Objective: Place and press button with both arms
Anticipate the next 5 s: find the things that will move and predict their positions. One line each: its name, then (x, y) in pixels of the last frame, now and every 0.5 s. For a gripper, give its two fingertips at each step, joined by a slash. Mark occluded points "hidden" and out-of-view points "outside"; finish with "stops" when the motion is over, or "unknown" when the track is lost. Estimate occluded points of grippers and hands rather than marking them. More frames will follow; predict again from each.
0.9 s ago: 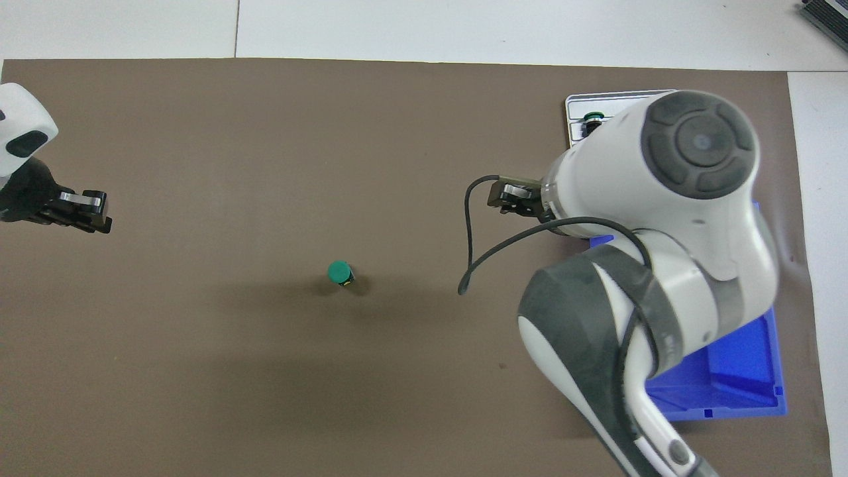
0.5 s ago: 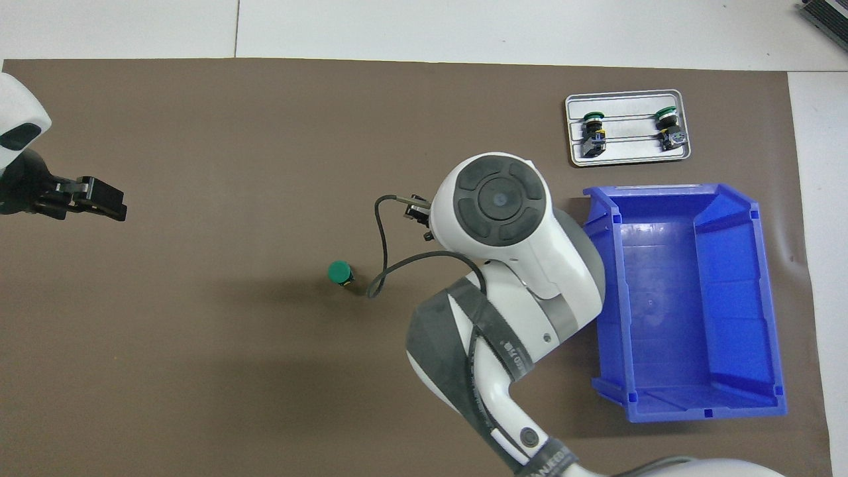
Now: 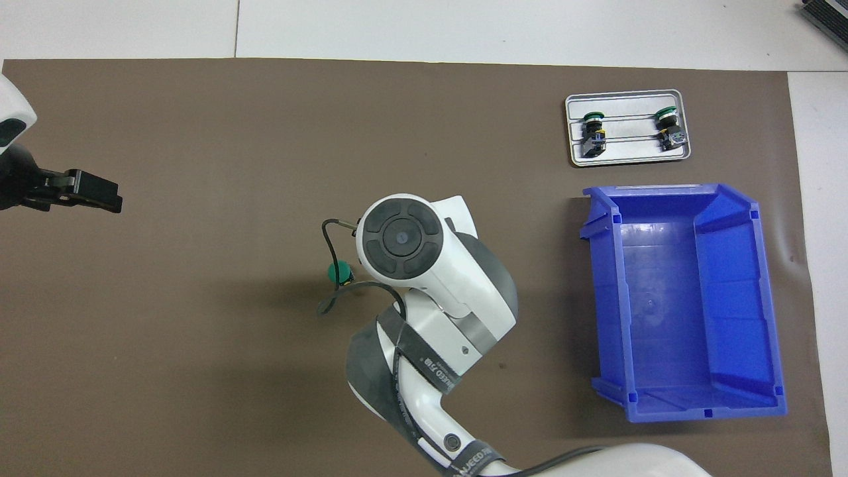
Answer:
green push button: (341, 273) hidden hidden hidden hidden hidden hidden hidden hidden (648, 233) (648, 233)
robot's right gripper: (430, 257)/(385, 237) (384, 265)/(345, 246) (367, 270)/(332, 252) (360, 278)/(331, 261) (360, 269)/(342, 258) (446, 223)/(425, 211) (585, 185)/(559, 180) (647, 177)/(622, 177) (689, 197)/(666, 203) (677, 219)/(657, 228) (683, 218)/(649, 234)

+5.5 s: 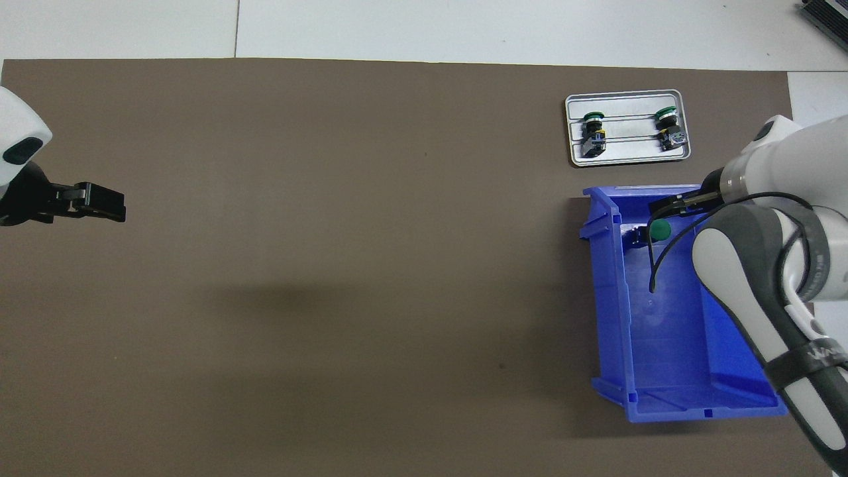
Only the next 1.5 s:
robot's right gripper: (713, 201)/(660, 209) (737, 182)/(673, 177) (772, 202)/(699, 193) (772, 221)/(699, 212)

